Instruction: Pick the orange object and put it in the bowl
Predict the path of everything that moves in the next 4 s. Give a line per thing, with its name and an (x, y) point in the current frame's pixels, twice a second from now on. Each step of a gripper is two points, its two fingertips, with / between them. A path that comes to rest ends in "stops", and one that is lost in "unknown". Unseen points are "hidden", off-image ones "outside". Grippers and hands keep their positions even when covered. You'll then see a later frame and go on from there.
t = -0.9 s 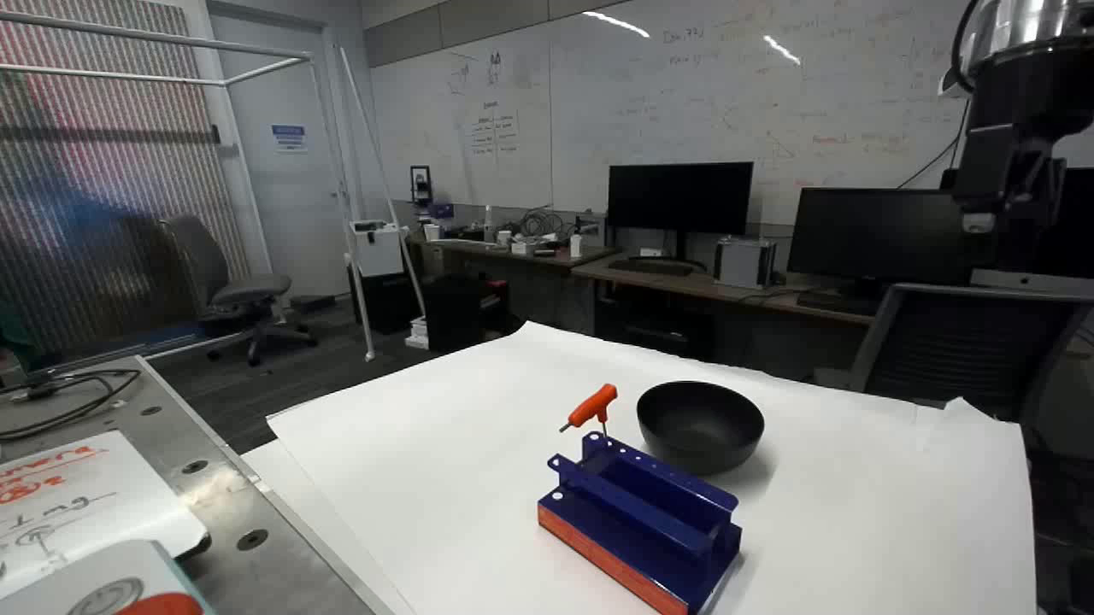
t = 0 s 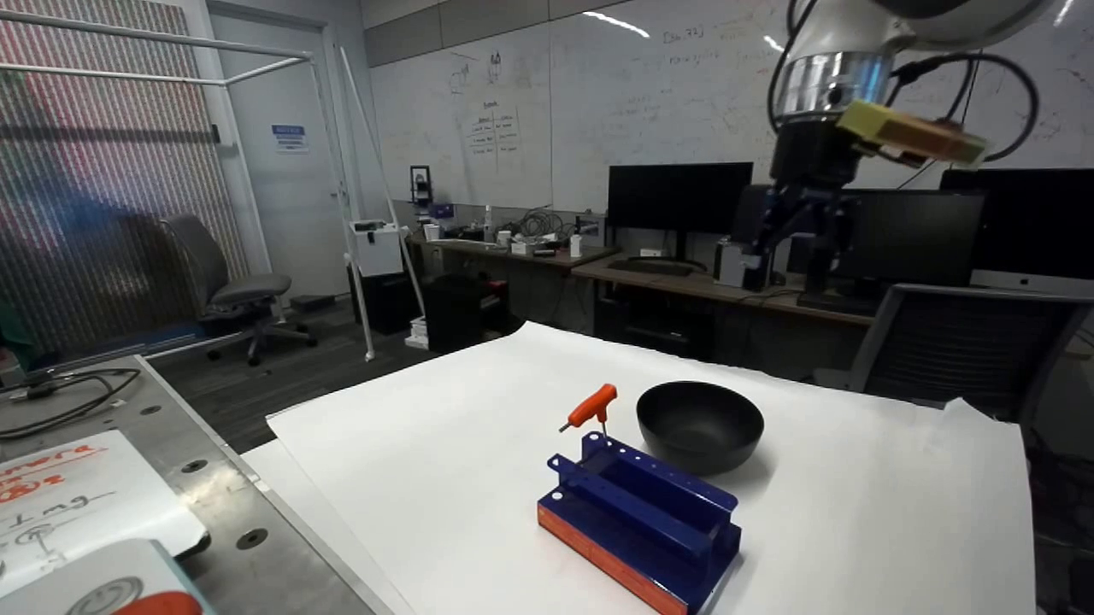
orange T-handle hex key: (593, 408) (593, 408) (593, 408) (593, 408) (595, 408) (600, 399) (622, 321) (683, 324) (667, 383)
gripper: (812, 293)/(755, 294) (707, 346)/(640, 350) (657, 380)/(588, 381) (646, 410)/(575, 407) (623, 427)/(589, 425) (611, 419)/(597, 418) (630, 338)/(617, 336) (696, 331)/(683, 332) (692, 387)/(679, 387)

